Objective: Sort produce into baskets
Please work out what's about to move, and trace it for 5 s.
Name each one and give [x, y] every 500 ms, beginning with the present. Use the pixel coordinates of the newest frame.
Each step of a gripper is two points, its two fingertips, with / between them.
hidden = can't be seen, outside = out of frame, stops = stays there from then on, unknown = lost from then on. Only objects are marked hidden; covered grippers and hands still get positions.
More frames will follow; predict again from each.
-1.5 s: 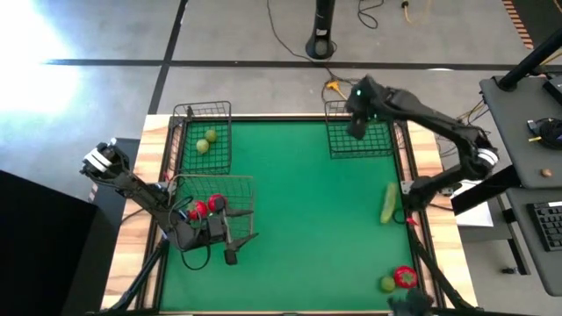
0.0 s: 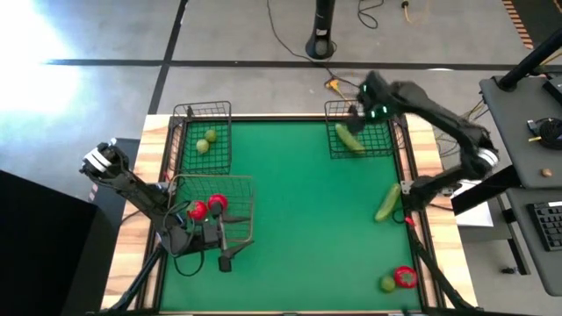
green cucumber: [387, 203] hidden hidden hidden hidden hidden hidden [367, 122] [368, 126] [368, 128] hidden
robot's right gripper: [351, 125]/[363, 119] [361, 188]/[374, 186] [370, 204]/[385, 206] [378, 201]/[392, 206] [369, 204]/[381, 208] [345, 209]/[355, 208] [354, 137]/[364, 133] [359, 126]/[366, 120] [357, 133]/[363, 125] [361, 130]/[372, 118] [351, 133]/[365, 126]

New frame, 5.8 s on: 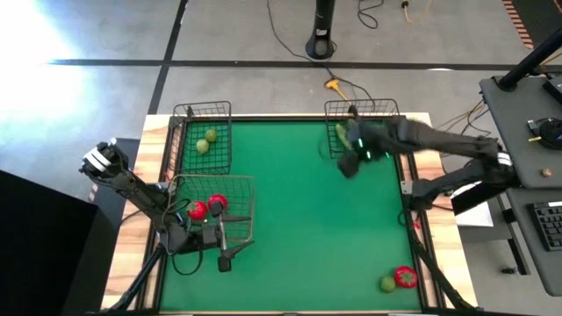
red tomato: [405, 277] [405, 277] [405, 277] [405, 277] [404, 279] [404, 280] hidden [302, 220] [300, 224] [297, 228] hidden
robot's left gripper: [251, 221]/[254, 242] [251, 221]/[254, 242] [251, 220]/[254, 241] [251, 220]/[255, 241] [251, 220]/[255, 241] [252, 221]/[255, 242] [254, 226]/[254, 248] [265, 213]/[270, 233] [272, 202]/[280, 219] [283, 208]/[289, 225] [304, 217]/[309, 234]
robot's right gripper: [340, 162]/[351, 151] [383, 271]/[394, 258] [403, 293]/[413, 275] [404, 290]/[411, 269] [402, 291]/[408, 273] [382, 283]/[389, 266] [307, 242]/[307, 225] [299, 227]/[299, 209] [303, 232]/[302, 211] [313, 233]/[314, 209] [336, 225]/[342, 203]

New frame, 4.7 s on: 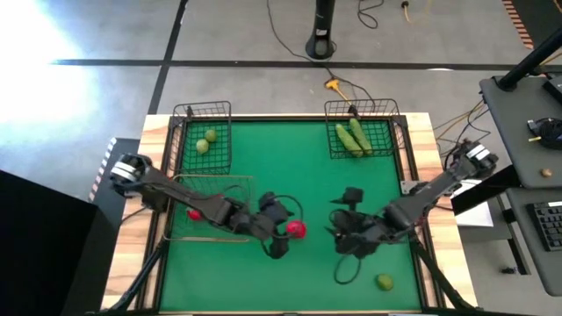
red tomato: [296, 229] hidden hidden hidden [299, 206] [310, 209] [310, 211] [311, 212] hidden hidden [278, 205]
robot's left gripper: [293, 216]/[298, 233] [303, 209]/[309, 227] [288, 208]/[295, 225] [279, 197]/[288, 212] [289, 196]/[298, 211] [297, 198]/[306, 214] [302, 198]/[313, 215] [306, 202]/[318, 220] [315, 211]/[324, 227] [302, 207]/[309, 223] [268, 191]/[278, 205]
robot's right gripper: [325, 226]/[329, 203] [336, 228]/[342, 206] stops

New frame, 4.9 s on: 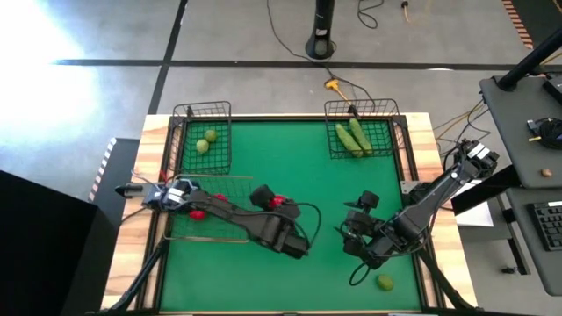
red tomato: [278, 205] hidden [222, 212] [220, 214] [218, 217] [215, 218] [212, 219] stops
robot's left gripper: [274, 195]/[284, 210] [217, 187]/[233, 198] [217, 210]/[231, 219] [216, 208]/[230, 219] [219, 206]/[232, 219] [217, 205]/[232, 220] [219, 190]/[233, 210] [213, 174]/[229, 194] [221, 183]/[235, 204] [225, 183]/[240, 204] [219, 174]/[234, 194]
robot's right gripper: [335, 228]/[343, 207] [335, 225]/[343, 203] [331, 223]/[340, 202] [331, 222]/[339, 201] [330, 222]/[339, 201] [330, 222]/[339, 201] [343, 256]/[342, 231] [373, 284]/[380, 262] [379, 295]/[389, 275] [383, 296]/[391, 282] [368, 284]/[371, 276]

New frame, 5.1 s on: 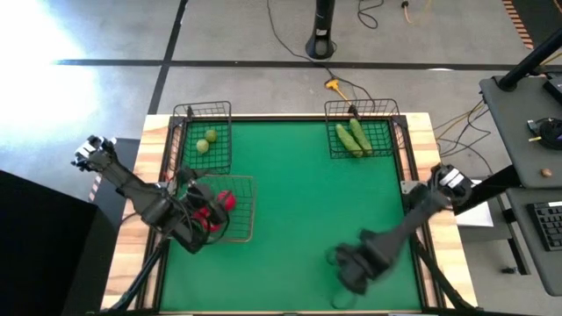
green lime: hidden hidden [284, 153] [282, 156] [280, 158] [279, 158] [279, 158] [279, 157] [281, 156] [283, 152] [282, 136]
robot's left gripper: [217, 169]/[232, 189] [229, 163]/[237, 186] [237, 135]/[243, 157] [244, 129]/[250, 149] [248, 134]/[254, 153] [269, 132]/[273, 150] [279, 139]/[280, 156] [278, 149]/[281, 162] [281, 153]/[283, 162] [286, 153]/[288, 160] [271, 130]/[272, 138]
robot's right gripper: [355, 273]/[357, 264] [285, 176]/[286, 167] [280, 155]/[282, 148] [279, 162]/[280, 152] [293, 156]/[295, 139] [316, 172]/[318, 153] [326, 186]/[328, 169] [325, 187]/[327, 170] [324, 186]/[326, 169] [324, 186]/[327, 169] [329, 176]/[333, 158]

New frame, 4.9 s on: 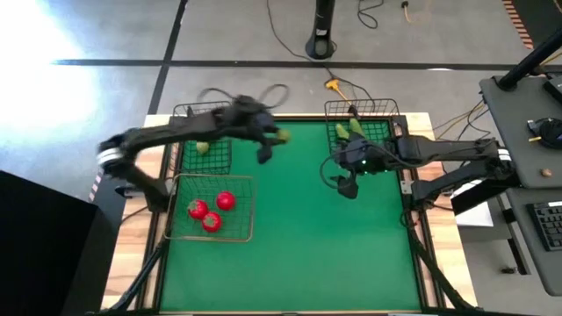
green lime: [282, 136] hidden hidden hidden hidden hidden [217, 169] stops
robot's left gripper: [286, 134]/[287, 142] [208, 134]/[214, 138] [200, 145]/[209, 147] [206, 139]/[217, 145] [236, 170]/[238, 185] [238, 173]/[238, 188] [227, 173]/[227, 187] [221, 177]/[220, 189] [222, 183]/[222, 184] [223, 183]/[223, 183] [223, 174]/[223, 174]
robot's right gripper: [330, 175]/[334, 157] [322, 184]/[324, 166] [325, 203]/[324, 186] [332, 204]/[326, 181] [306, 210]/[302, 189] [347, 189]/[346, 169] [364, 180]/[364, 170] [361, 184]/[361, 184] [359, 185]/[359, 185] [357, 186]/[357, 186] [354, 183]/[354, 183]

